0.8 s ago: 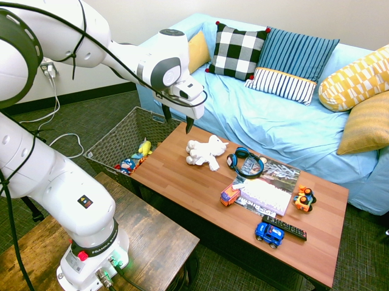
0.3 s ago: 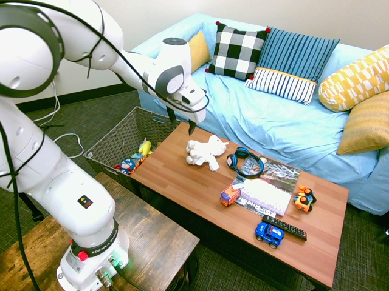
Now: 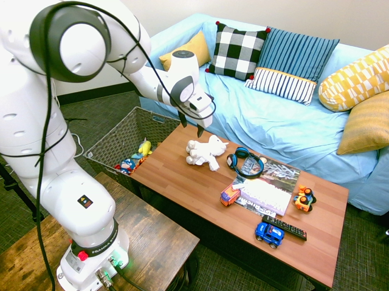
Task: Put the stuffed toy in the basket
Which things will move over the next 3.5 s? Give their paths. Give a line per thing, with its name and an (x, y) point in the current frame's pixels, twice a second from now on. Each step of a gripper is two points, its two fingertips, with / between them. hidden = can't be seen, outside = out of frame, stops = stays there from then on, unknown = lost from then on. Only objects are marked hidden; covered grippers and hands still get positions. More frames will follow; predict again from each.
white stuffed animal: (205, 152) (205, 152) (205, 152) (205, 152) (205, 153) (199, 148) (174, 128) (142, 127)
gripper: (201, 136)/(188, 126) (211, 143)/(199, 134) (215, 148)/(204, 140) (217, 153)/(207, 144) (214, 154)/(207, 147) (205, 146)/(201, 143) (179, 122)/(177, 121) (141, 121)/(139, 121)

